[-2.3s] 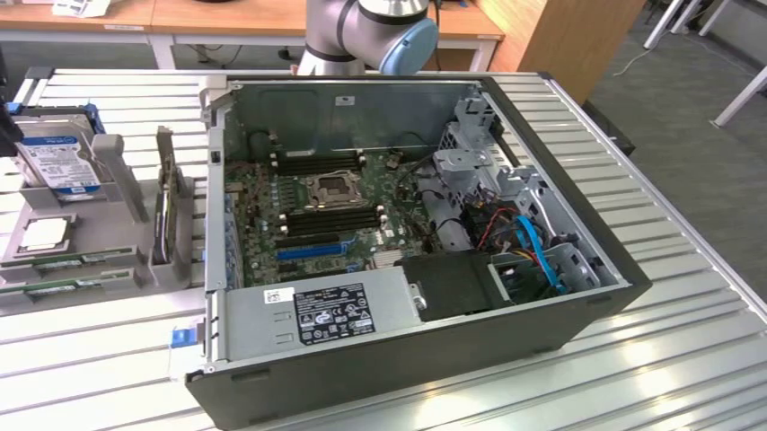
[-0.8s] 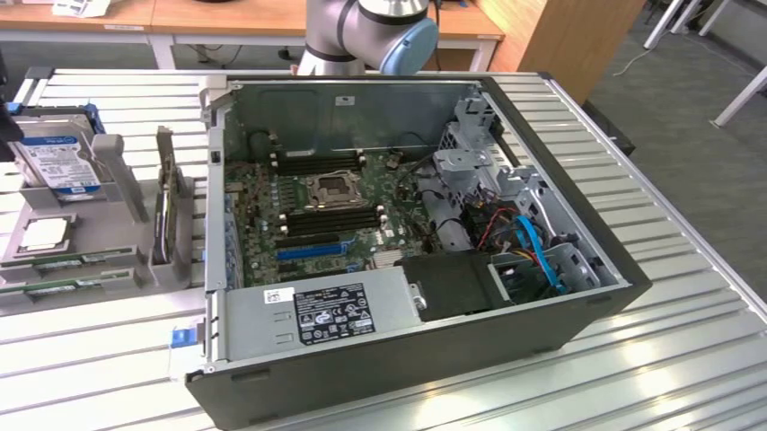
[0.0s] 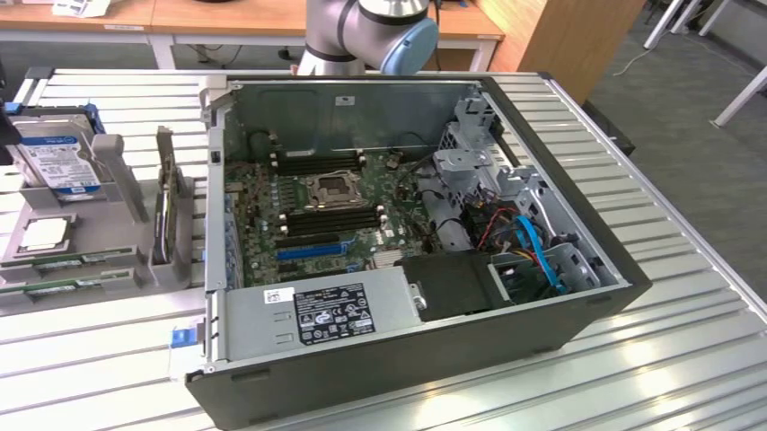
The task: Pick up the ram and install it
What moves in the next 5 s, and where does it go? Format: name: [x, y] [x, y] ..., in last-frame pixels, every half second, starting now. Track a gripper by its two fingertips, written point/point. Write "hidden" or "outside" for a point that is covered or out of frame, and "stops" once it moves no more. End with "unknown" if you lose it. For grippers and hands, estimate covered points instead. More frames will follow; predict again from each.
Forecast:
black robot gripper: [1, 164]/[10, 145] [1, 165]/[10, 146] [1, 167]/[10, 147] [1, 168]/[10, 149] [3, 171]/[11, 151] [5, 175]/[14, 154] [8, 178]/[16, 156] [9, 181]/[18, 159] [11, 184]/[20, 163] [13, 187]/[23, 166] [15, 190]/[25, 169]

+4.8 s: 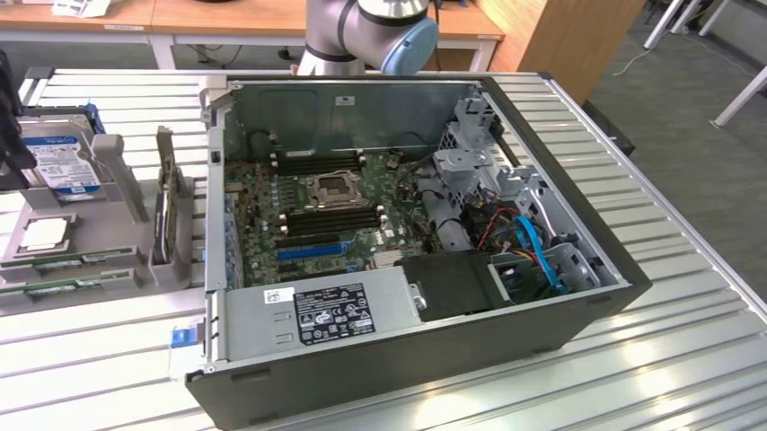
black robot gripper: [14, 189]/[24, 168] [17, 192]/[26, 171] [19, 195]/[28, 174] [20, 199]/[30, 177] [22, 202]/[32, 180] [24, 205]/[34, 183] [26, 208]/[36, 186] [29, 211]/[38, 189] [30, 213]/[40, 192] [32, 215]/[42, 195] [35, 218]/[43, 198]

